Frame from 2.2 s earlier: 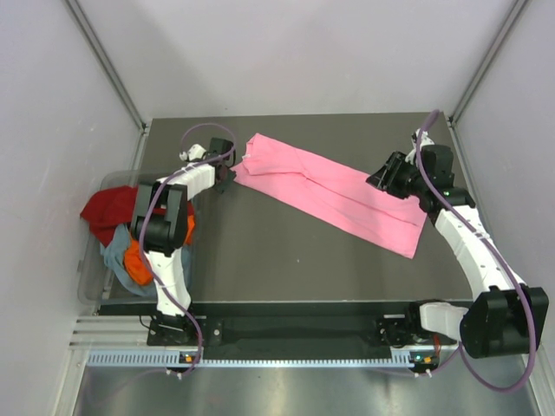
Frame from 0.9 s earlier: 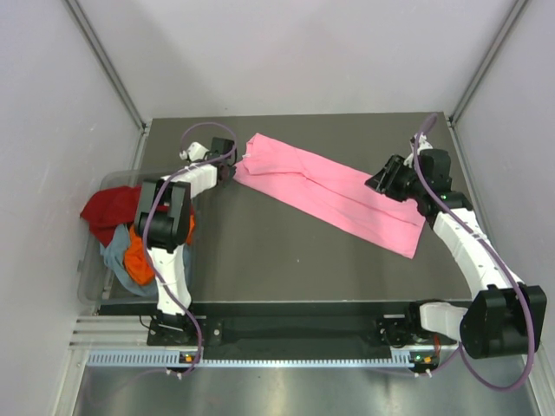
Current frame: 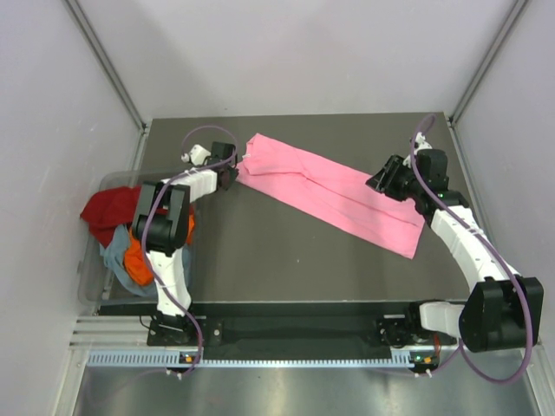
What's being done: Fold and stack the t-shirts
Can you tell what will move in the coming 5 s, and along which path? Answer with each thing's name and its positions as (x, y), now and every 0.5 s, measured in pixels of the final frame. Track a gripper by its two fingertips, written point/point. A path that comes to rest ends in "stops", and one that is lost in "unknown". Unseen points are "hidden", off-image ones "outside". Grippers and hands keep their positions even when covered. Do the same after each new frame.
pink t-shirt: (332, 194) (332, 194) (332, 194) (332, 194) (330, 190) (327, 187) (325, 186) (324, 186) (324, 186) (322, 188) (320, 189)
robot's left gripper: (229, 181)/(231, 176) (223, 181)/(229, 174) (226, 180)/(231, 172) (228, 175)/(230, 173) (232, 156)/(232, 156) (234, 143)/(236, 141) (230, 140)/(240, 130) (226, 179)/(238, 169) (220, 190)/(233, 182) (215, 194)/(229, 186) (208, 192)/(223, 184)
robot's right gripper: (368, 182)/(377, 186) (368, 181)/(377, 185) (367, 181)/(376, 185) (367, 181)/(376, 185) (363, 174)/(372, 178) (364, 182)/(373, 185) (353, 236)/(362, 235) (361, 255)/(368, 253) (361, 257)/(369, 255) (368, 257)/(368, 257) (356, 264)/(356, 264)

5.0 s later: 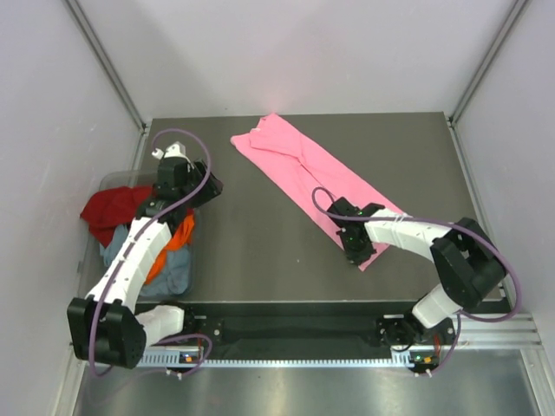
pink t-shirt: (320, 189) (316, 193) (312, 197) (310, 197) (307, 198) stops
robot's left gripper: (207, 193)/(222, 185) (225, 171)/(236, 163) (233, 159)/(241, 152) (240, 151)/(245, 146) (244, 139)/(244, 139) (243, 137)/(243, 137) (236, 139)/(242, 134) (272, 204)/(281, 201) (277, 251)/(287, 249) (281, 270)/(291, 268) (287, 273)/(294, 271)
robot's right gripper: (357, 263)/(357, 263) (339, 273)/(339, 273) (328, 277)/(328, 277) (324, 276)/(324, 276) (319, 277)/(319, 277) (294, 277)/(296, 277) (295, 267)/(302, 266) (359, 248)/(360, 248) (365, 259)/(365, 259) (371, 247)/(377, 248) (371, 250)/(377, 252)

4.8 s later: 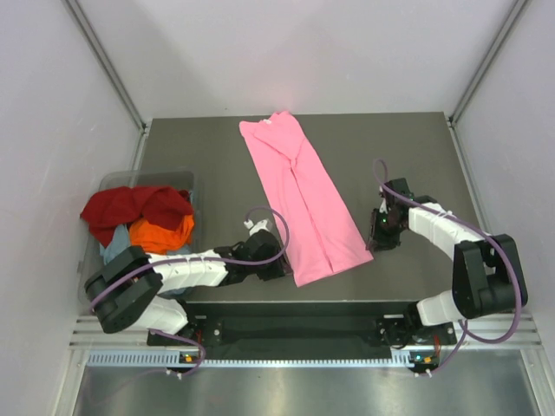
pink t-shirt: (304, 199) (304, 199) (304, 199) (304, 199) (301, 202) (299, 204) (299, 204) (299, 204) (296, 209) stops
robot's left gripper: (286, 273)/(292, 271) (290, 273)/(298, 270) (291, 277)/(299, 274) (293, 279)/(295, 279) (285, 281)/(285, 281) (269, 287)/(276, 284) (282, 286)/(289, 283) (291, 284)/(291, 284) (271, 287)/(271, 287) (262, 292)/(262, 292) (262, 293)/(262, 293)
robot's right gripper: (368, 248)/(374, 249) (370, 251)/(375, 252) (369, 253)/(374, 254) (369, 254)/(371, 255) (362, 262)/(362, 262) (354, 270)/(354, 270) (354, 270)/(354, 270) (354, 270)/(354, 270) (336, 285)/(336, 285) (336, 287)/(336, 287) (343, 289)/(343, 289)

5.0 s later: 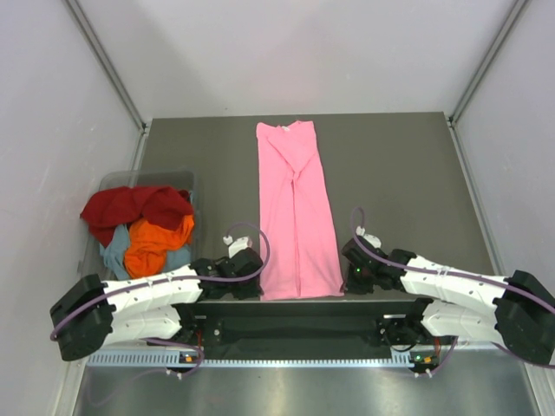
robot's left gripper: (261, 293)/(261, 293) (255, 291)/(265, 289) (260, 293)/(266, 291) (266, 294)/(271, 293) (267, 295)/(272, 294) (267, 295)/(272, 294) (263, 288)/(270, 287) (260, 289)/(267, 287) (265, 291)/(272, 289) (265, 296)/(271, 294) (258, 285)/(270, 283)
robot's right gripper: (343, 289)/(343, 289) (345, 286)/(349, 287) (326, 273)/(329, 273) (300, 284)/(305, 283) (296, 289)/(300, 288) (294, 289)/(296, 288) (297, 289)/(297, 289) (299, 288)/(299, 288) (301, 289)/(301, 289) (302, 290)/(302, 290) (305, 280)/(312, 280)

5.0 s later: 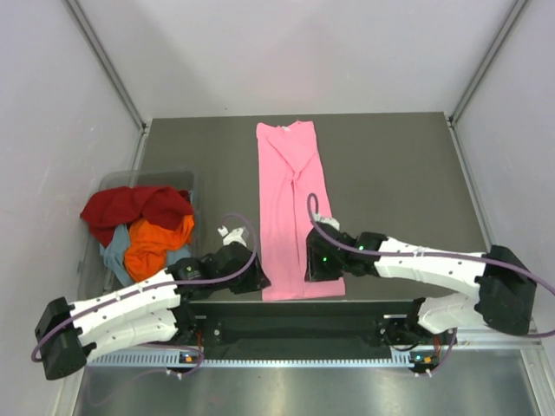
pink t-shirt: (297, 212) (297, 212) (297, 212) (297, 212) (296, 209) (295, 203) (294, 183) (293, 177) stops
robot's left gripper: (258, 285)/(269, 283) (256, 297)/(267, 294) (262, 295)/(271, 293) (263, 299)/(269, 298) (267, 300)/(267, 300) (270, 265)/(270, 265) (265, 201)/(265, 201) (262, 173)/(262, 173) (260, 178)/(260, 178) (247, 173)/(251, 172) (260, 216)/(264, 214)
robot's right gripper: (307, 277)/(314, 277) (343, 283)/(351, 284) (342, 288)/(348, 289) (340, 288)/(344, 289) (343, 290)/(343, 290) (330, 258)/(330, 258) (322, 200)/(322, 200) (322, 172)/(322, 172) (316, 171)/(317, 171) (319, 173)/(324, 174) (327, 199)/(333, 200)

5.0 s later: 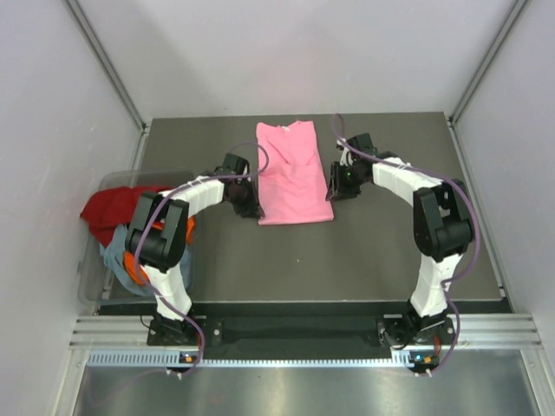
pink t-shirt: (292, 174) (292, 175) (293, 188) (294, 201) (294, 207) stops
robot's left gripper: (260, 216)/(264, 215) (258, 222)/(264, 220) (260, 228)/(260, 228) (254, 258)/(255, 257) (261, 214)/(267, 212) (267, 203)/(271, 202) (265, 198)/(270, 197) (258, 193)/(266, 191) (253, 245)/(263, 240) (256, 260)/(265, 255) (257, 263)/(263, 259)
robot's right gripper: (327, 199)/(333, 200) (329, 215)/(334, 216) (333, 225)/(333, 225) (337, 254)/(338, 254) (332, 218)/(339, 217) (322, 199)/(329, 198) (331, 198)/(331, 198) (331, 198)/(339, 198) (341, 244)/(352, 251) (330, 257)/(339, 264) (332, 254)/(338, 260)

